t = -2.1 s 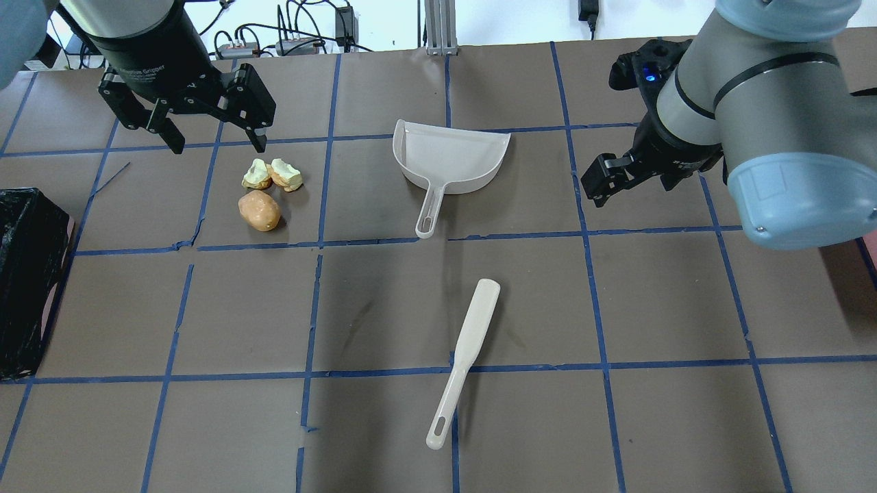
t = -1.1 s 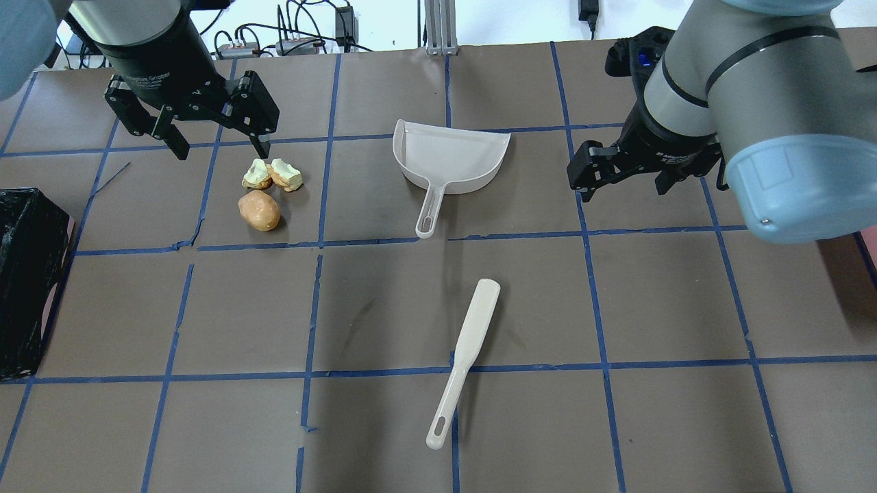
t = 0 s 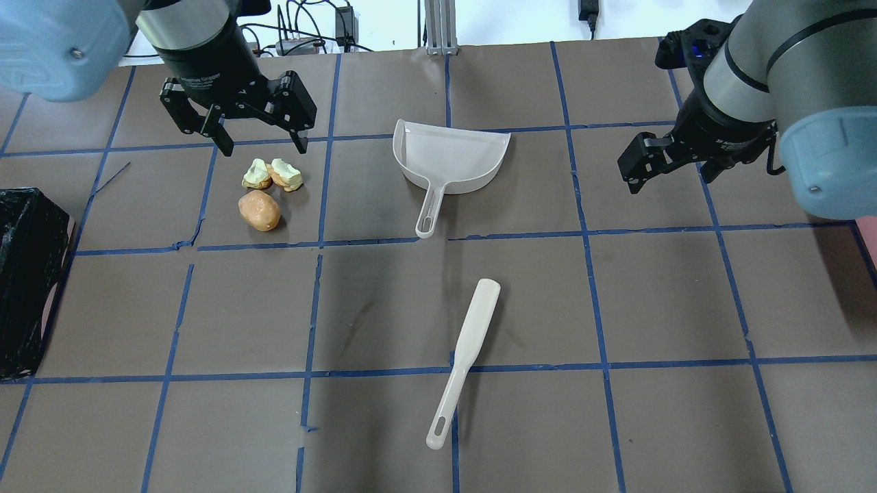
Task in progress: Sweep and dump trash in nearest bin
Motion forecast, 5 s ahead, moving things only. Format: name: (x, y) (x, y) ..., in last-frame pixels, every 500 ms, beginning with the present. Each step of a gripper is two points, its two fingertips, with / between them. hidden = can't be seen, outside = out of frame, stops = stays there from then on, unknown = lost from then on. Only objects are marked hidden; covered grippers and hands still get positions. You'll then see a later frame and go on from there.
white dustpan: (448, 163) (448, 163) (448, 163) (448, 163) (448, 163) (455, 158) (442, 150) (371, 134) (299, 120) (224, 149) (170, 174)
robot's left gripper: (237, 154)/(304, 151) (319, 156)/(379, 160) (382, 186)/(434, 193) (411, 209)/(459, 217) (417, 216)/(461, 224) (430, 220)/(451, 224) (417, 199)/(434, 202) (334, 171)/(351, 175) (234, 170)/(249, 178) (130, 188)/(140, 200) (61, 201)/(64, 217)
robot's right gripper: (633, 186)/(701, 177) (633, 189)/(699, 180) (632, 190)/(699, 181) (632, 191)/(698, 181) (631, 191)/(698, 181) (631, 191)/(698, 181) (629, 192)/(696, 184) (609, 221)/(677, 217) (554, 245)/(623, 251) (498, 295)/(564, 306) (467, 331)/(528, 348)

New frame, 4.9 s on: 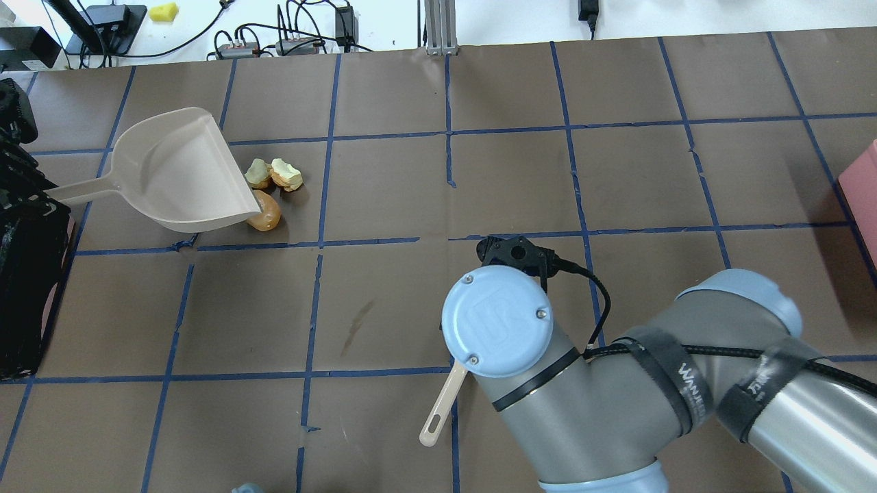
white dustpan: (173, 173) (155, 184) (144, 188) (158, 195) (178, 202) (185, 204) (188, 204) stops
white hand brush: (465, 357) (465, 357) (465, 357) (465, 357) (465, 357) (465, 357) (465, 357) (457, 357) (451, 356) (416, 313) (383, 275)
robot's left gripper: (66, 201)/(70, 216) (48, 198)/(49, 214) (40, 192)/(39, 207) (73, 187)/(70, 201) (88, 194)/(84, 208) (97, 198)/(93, 212) (100, 198)/(96, 211) stops
robot's right gripper: (472, 329)/(535, 345) (449, 339)/(506, 356) (440, 347)/(494, 368) (431, 360)/(483, 381) (438, 379)/(489, 400) (428, 378)/(479, 399) (423, 379)/(470, 398) (437, 383)/(457, 390) (434, 386)/(449, 391) (403, 342)/(419, 345) (375, 302)/(391, 301)

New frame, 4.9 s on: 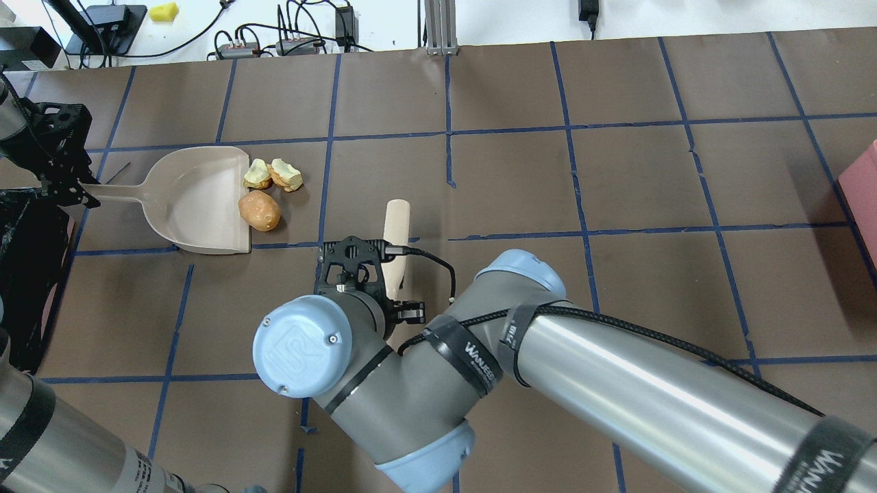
white dustpan: (193, 200) (194, 203) (195, 204) (195, 204) (195, 204) (195, 204) (195, 204) (195, 204) (209, 198) (218, 193) (219, 189)
white hand brush: (391, 281) (343, 243) (324, 215) (324, 199) (314, 203) (289, 214) (246, 230) (222, 242) (217, 221) (243, 194) (290, 175)
round brown bread roll: (259, 210) hidden hidden (259, 210) hidden hidden hidden hidden hidden hidden (224, 212)
pale yellow bread chunk: (256, 174) hidden hidden hidden hidden hidden hidden hidden hidden hidden (229, 167)
robot's left gripper: (104, 195)/(101, 209) (107, 199)/(103, 212) (106, 199)/(103, 212) (106, 198)/(102, 212) (106, 198)/(102, 212) (105, 198)/(102, 211) (105, 197)/(102, 211) (106, 198)/(102, 211) (127, 199)/(124, 213) (134, 201)/(132, 214) (135, 199)/(133, 212)
robot's right gripper: (381, 309)/(397, 308) (334, 260)/(349, 256) (317, 226)/(330, 221) (320, 202)/(333, 196) (309, 207)/(322, 202) (282, 227)/(295, 221) (234, 244)/(249, 240) (203, 259)/(219, 258) (189, 250)/(206, 250) (221, 207)/(238, 206) (288, 183)/(304, 180)

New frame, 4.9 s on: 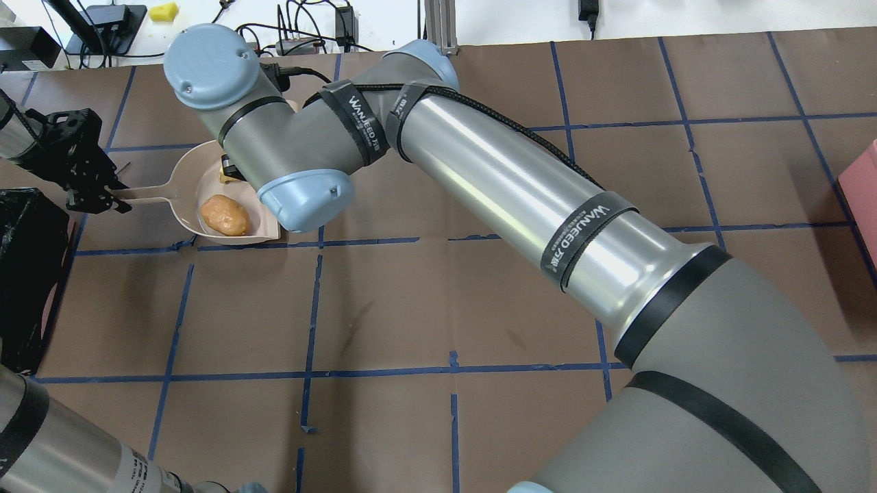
white dustpan: (221, 192) (209, 177) (179, 154) (114, 132) (33, 116) (1, 122) hidden hidden hidden hidden hidden
white hand brush: (290, 175) hidden hidden hidden hidden hidden (480, 297) (485, 311) (486, 322) (475, 324) (469, 338)
round brown bread roll: (226, 215) (210, 197) (178, 181) (112, 162) (32, 151) hidden hidden hidden hidden hidden hidden
pale yellow bread chunk: (230, 170) (220, 151) (188, 132) (114, 111) (31, 108) hidden hidden hidden hidden hidden hidden
pale yellow bread chunk: hidden (247, 155) (217, 132) (143, 100) (47, 107) hidden hidden hidden hidden hidden hidden
robot's left gripper: (135, 199)/(133, 213) (128, 199)/(127, 212) (102, 194)/(102, 207) (43, 197)/(45, 209) outside outside outside outside outside outside outside
robot's right gripper: (281, 181)/(297, 179) (302, 192)/(317, 190) (305, 194)/(319, 191) (327, 196)/(342, 193) (378, 200)/(393, 197) (416, 245)/(432, 243) (458, 311)/(475, 308) (485, 353)/(503, 351) (480, 348)/(497, 346) (467, 347)/(484, 344) (458, 359)/(474, 356)

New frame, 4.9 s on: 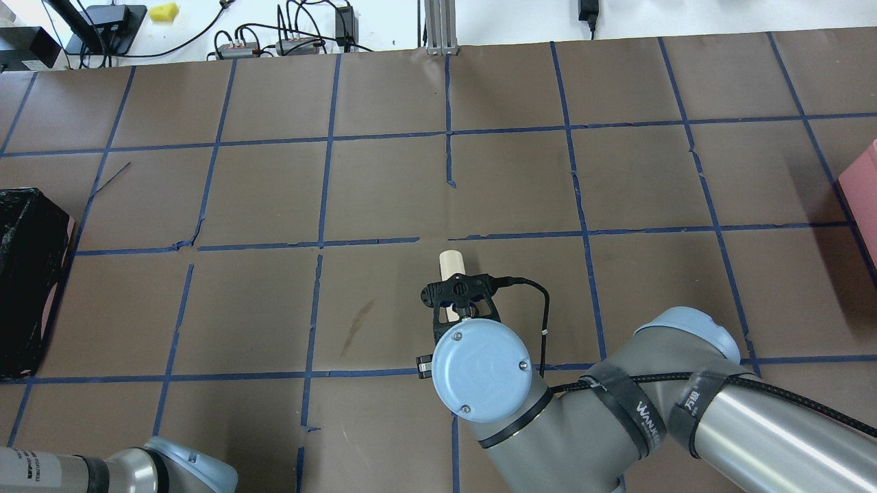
white dustpan: hidden hidden hidden hidden hidden hidden (24, 168) (118, 139) (211, 111) (285, 101) (339, 110)
white hand brush: (469, 337) (469, 344) (470, 351) (470, 351) (470, 351) (469, 351) (469, 351) hidden hidden hidden (497, 353)
robot's left gripper: outside outside outside outside outside outside outside (12, 130)/(15, 147) (120, 125)/(126, 139) (206, 133)/(216, 143) (272, 149)/(284, 158)
robot's right gripper: (460, 357)/(476, 354) (460, 370)/(476, 366) (461, 374)/(477, 371) (460, 375)/(476, 372) (456, 373)/(472, 370) (456, 372)/(472, 369) (454, 374)/(474, 370) (449, 374)/(480, 369) (447, 344)/(485, 336) (472, 285)/(532, 271) (514, 233)/(577, 218)

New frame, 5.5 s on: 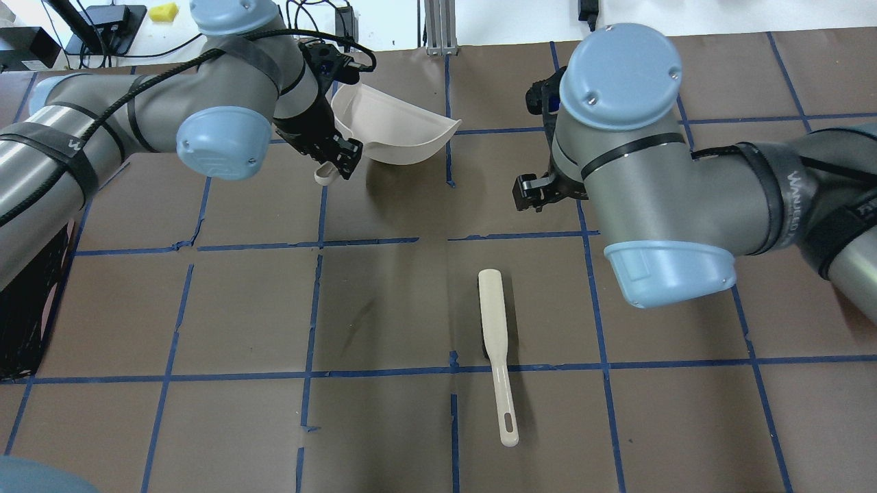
white dustpan: (389, 127) (429, 140) (455, 151) (457, 161) stops
robot's left gripper: (336, 171)/(352, 177) (391, 184)/(408, 188) (426, 197)/(443, 199) (434, 209)/(451, 210) (425, 202)/(465, 202) (374, 177)/(427, 174) (284, 172)/(345, 169) (211, 158)/(284, 158) (185, 162)/(262, 164) stops
robot's right gripper: (539, 204)/(603, 189) (563, 183)/(629, 168) (590, 170)/(656, 152) (597, 166)/(662, 148) (603, 161)/(669, 147) (609, 171)/(676, 158) (611, 186)/(680, 174) (600, 188)/(667, 178) (607, 192)/(676, 182) stops

